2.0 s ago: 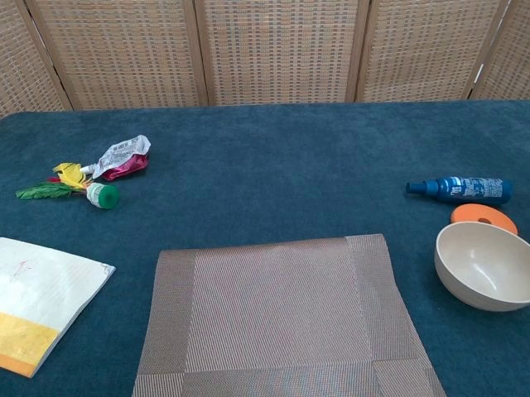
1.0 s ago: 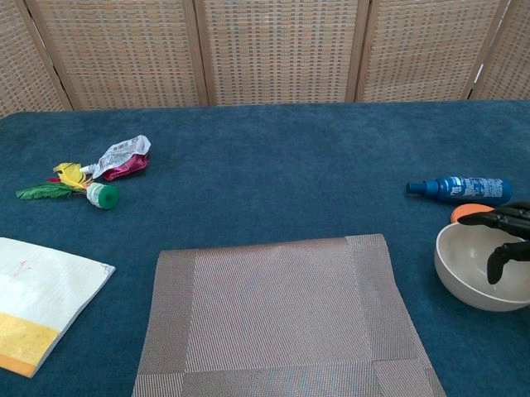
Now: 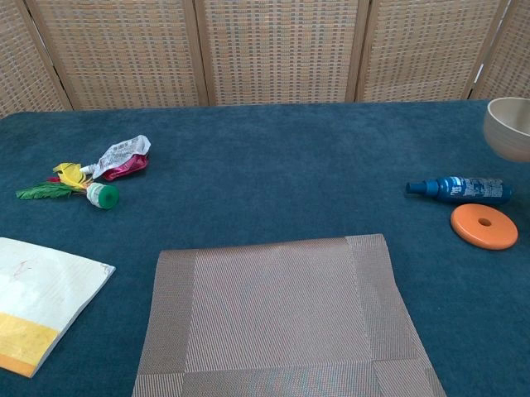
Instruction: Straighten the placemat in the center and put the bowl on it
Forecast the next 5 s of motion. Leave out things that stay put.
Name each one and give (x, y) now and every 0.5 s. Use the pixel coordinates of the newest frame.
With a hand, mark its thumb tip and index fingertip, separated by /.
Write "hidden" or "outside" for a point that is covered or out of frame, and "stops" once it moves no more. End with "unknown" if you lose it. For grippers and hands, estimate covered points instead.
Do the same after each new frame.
beige bowl: (520, 130) (527, 159) (527, 177) stops
brown woven placemat: (283, 324) (283, 324) (283, 324) (283, 324) (283, 324) (283, 324) (283, 324) (284, 324) (285, 323) (288, 321) (292, 318)
left robot hand: outside outside outside (68, 273)/(129, 200) (90, 395)/(151, 362) (114, 395)/(160, 395) (127, 395)/(151, 395) (141, 395)/(153, 395) (149, 395)/(156, 395) (159, 375)/(163, 374) (177, 320)/(180, 318)

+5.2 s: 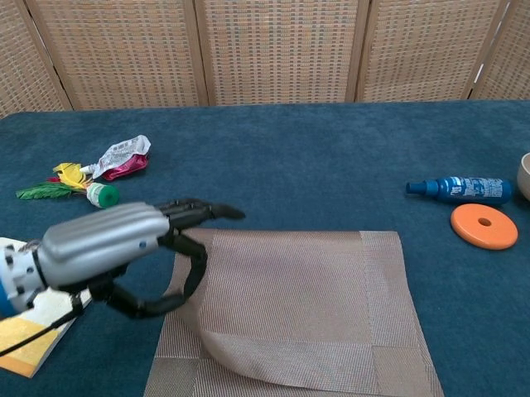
brown woven placemat: (294, 317) (294, 256) (286, 264) (282, 268) (282, 277) (282, 277) (281, 277) (280, 275) (269, 258) (262, 246) (268, 247)
left robot hand: (184, 299)/(187, 295) (197, 127)/(200, 122) (197, 110)/(200, 106) (140, 107)/(129, 67) (91, 105)/(66, 31) outside outside outside outside outside outside
right robot hand: outside outside outside outside outside (506, 349)/(411, 285) (461, 378)/(359, 318) (426, 378)/(329, 321) (396, 348)/(319, 305) (378, 320)/(326, 297) (383, 307)/(367, 306)

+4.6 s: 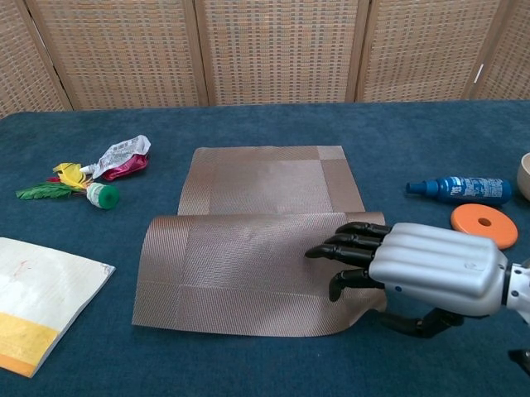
brown woven placemat: (263, 246) (269, 247) (280, 257) (311, 273) (384, 292) (393, 258) (389, 239) (386, 246) stops
left robot hand: outside outside outside outside outside outside outside (16, 164)/(37, 90) (104, 219)/(158, 157) (201, 264)/(251, 228) (223, 278)/(270, 244)
right robot hand: (379, 318)/(333, 299) (383, 304)/(375, 308) (405, 309)/(400, 315) (449, 319)/(446, 326) (528, 307)/(525, 305) (520, 165)/(495, 149) (528, 113)/(470, 85) (528, 103)/(528, 54) outside outside outside

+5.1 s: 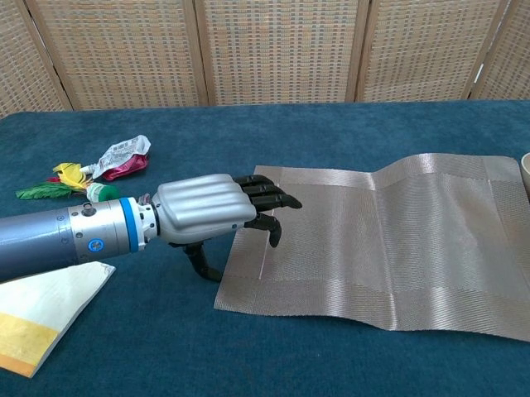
brown woven placemat: (387, 246) (393, 243) (401, 237) (402, 236) (402, 236) (403, 236) (403, 236) (382, 247) (344, 264) (324, 278) (315, 281)
left robot hand: (227, 280)/(273, 246) (237, 279)/(277, 254) (253, 272)/(281, 260) (256, 270)/(278, 265) (260, 271)/(272, 272) (265, 270)/(270, 275) (262, 254)/(266, 258) (222, 238)/(228, 243) (166, 249)/(174, 255) (142, 301)/(149, 308) (132, 312)/(138, 319)

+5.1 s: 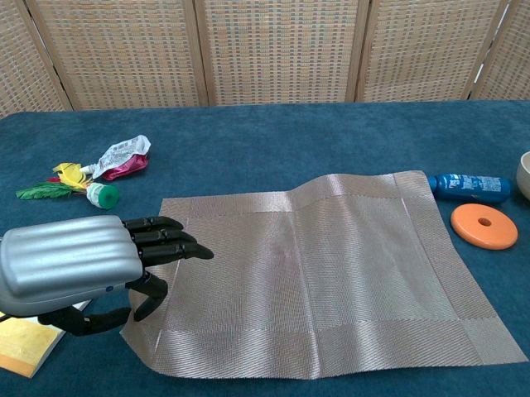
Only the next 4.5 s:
beige bowl: (527, 175) (527, 175) (527, 175) (527, 175) (527, 168) (519, 134) (441, 151) (324, 220) (295, 243) (293, 244)
left robot hand: (130, 312)/(137, 319) (77, 310)/(166, 223) (18, 189)/(54, 65) outside outside outside outside outside outside outside
right robot hand: outside outside outside outside outside outside (463, 186)/(471, 170) (363, 248)/(361, 234) (345, 261)/(325, 238) (395, 240)/(301, 170)

